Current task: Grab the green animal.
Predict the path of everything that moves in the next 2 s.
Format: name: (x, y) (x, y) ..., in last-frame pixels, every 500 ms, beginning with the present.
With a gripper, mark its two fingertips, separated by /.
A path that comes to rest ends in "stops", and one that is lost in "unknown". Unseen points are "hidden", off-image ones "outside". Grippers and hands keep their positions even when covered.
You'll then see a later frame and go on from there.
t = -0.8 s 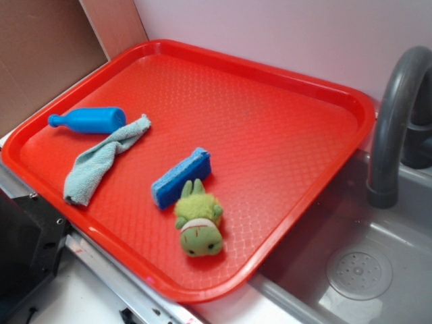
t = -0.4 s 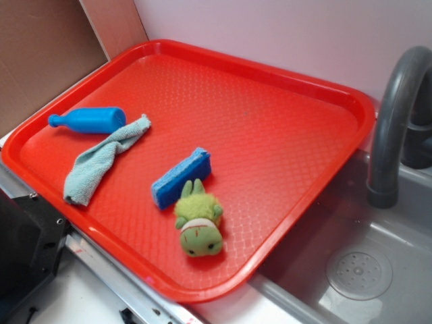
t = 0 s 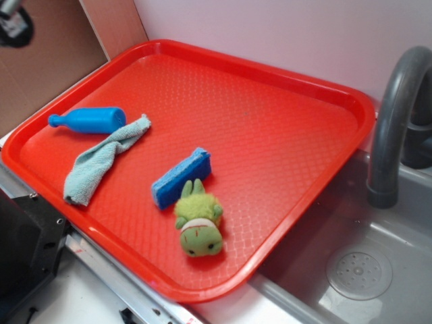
green plush turtle: (198, 221) (198, 221) (196, 221) (190, 221) (184, 221)
robot's right gripper: outside/(24, 37) (80, 102)/(140, 92) (159, 180)/(224, 180) (169, 212)/(229, 219) (177, 216)/(218, 221)

